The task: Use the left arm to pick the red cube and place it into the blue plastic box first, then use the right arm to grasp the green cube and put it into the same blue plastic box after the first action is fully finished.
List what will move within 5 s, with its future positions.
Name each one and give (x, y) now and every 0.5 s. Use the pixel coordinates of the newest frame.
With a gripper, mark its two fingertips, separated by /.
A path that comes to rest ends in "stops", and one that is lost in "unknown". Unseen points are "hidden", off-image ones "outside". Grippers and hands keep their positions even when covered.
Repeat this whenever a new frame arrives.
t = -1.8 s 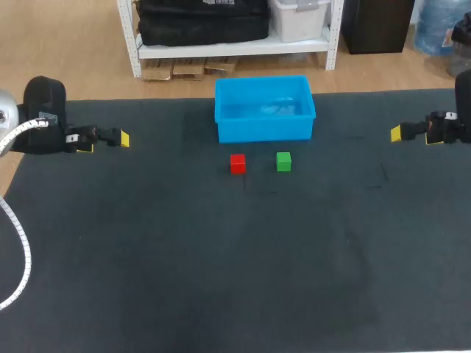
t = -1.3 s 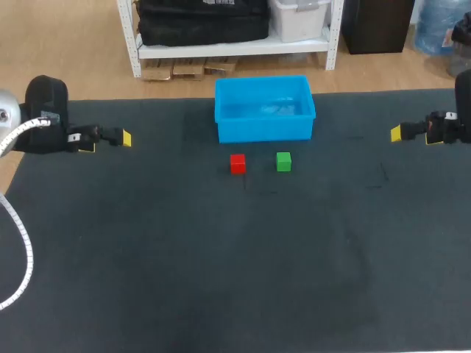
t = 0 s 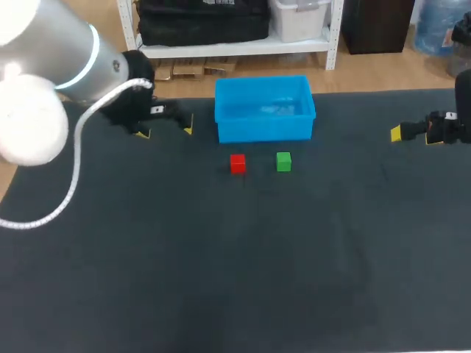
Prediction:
robot's left gripper: (148, 135)/(186, 132) (159, 127)/(200, 124) (174, 126)/(216, 125) (190, 122)/(231, 122) (200, 129)/(241, 129) (206, 140)/(245, 140) (209, 148)/(248, 148) (212, 155)/(251, 154) (211, 163)/(250, 162) (212, 168)/(250, 167) (223, 167)/(239, 167)

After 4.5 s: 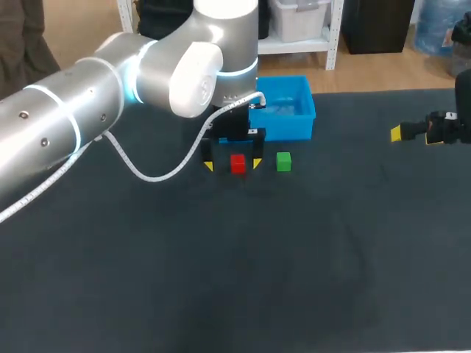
red cube: (238, 164) (235, 164) (233, 156) (232, 140) (230, 123) (231, 105) (234, 87) (237, 76) (240, 78) (240, 82) (248, 101)
robot's left gripper: (212, 168)/(250, 167) (223, 167)/(239, 167) (225, 160)/(238, 160) (223, 143)/(236, 143) (222, 128)/(236, 127) (221, 112)/(235, 111) (224, 94)/(238, 93) (229, 79)/(242, 78) (232, 82)/(245, 81) (233, 86)/(246, 85) (233, 89)/(247, 88)

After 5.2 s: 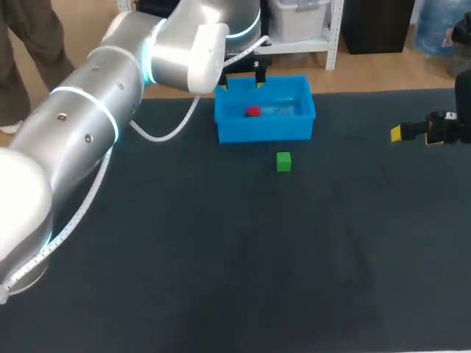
robot's left gripper: (228, 88)/(253, 86) (223, 87)/(260, 85) (216, 86)/(254, 84) (209, 82)/(247, 80) (201, 84)/(239, 82) (189, 94)/(227, 93) (181, 102)/(217, 102) (172, 109)/(206, 110) (166, 122)/(199, 124) (166, 131)/(200, 134) (167, 131)/(200, 134)

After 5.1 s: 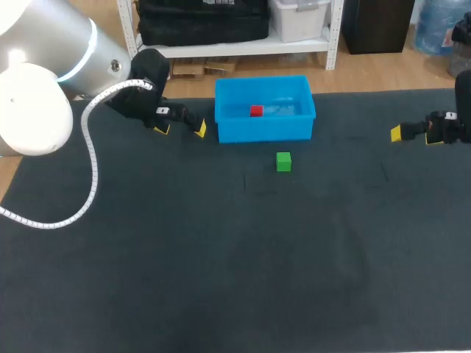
robot's right gripper: (394, 138)/(427, 141) (393, 138)/(427, 142) (372, 128)/(407, 131) (353, 115)/(391, 116) (332, 109)/(371, 108) (311, 104)/(352, 104) (296, 102)/(339, 101) (282, 100)/(325, 97) (272, 105)/(314, 102) (264, 114)/(305, 109) (266, 125)/(307, 121)

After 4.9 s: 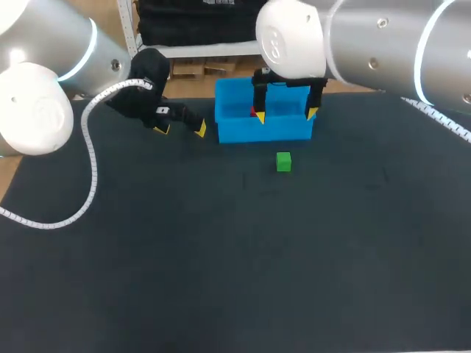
green cube: (283, 162) (283, 162) (283, 162) (283, 162) (283, 162) (283, 162) (283, 162) (284, 152) (285, 142) (286, 131) (291, 115)
robot's right gripper: (265, 122)/(306, 118) (267, 136)/(308, 132) (265, 142)/(305, 138) (265, 149)/(305, 145) (263, 157)/(301, 154) (262, 165)/(300, 162) (263, 167)/(300, 165) (270, 167)/(293, 166) (273, 157)/(286, 157) (278, 138)/(292, 136) (282, 125)/(296, 123)

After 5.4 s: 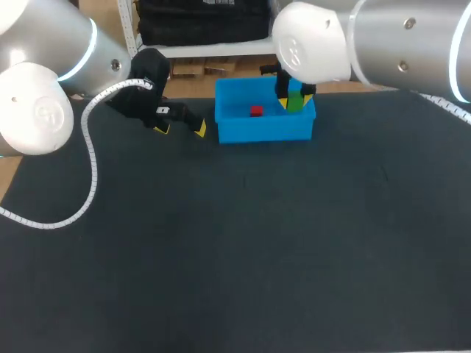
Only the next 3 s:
green cube: (295, 101) (297, 87) (299, 79) (297, 69) (296, 62) (294, 60) (292, 60)
robot's right gripper: (286, 109)/(300, 107) (288, 93)/(302, 91) (291, 85)/(305, 81) (289, 78)/(303, 74) (289, 67)/(302, 63) (288, 64)/(301, 60) (283, 63)/(296, 61)

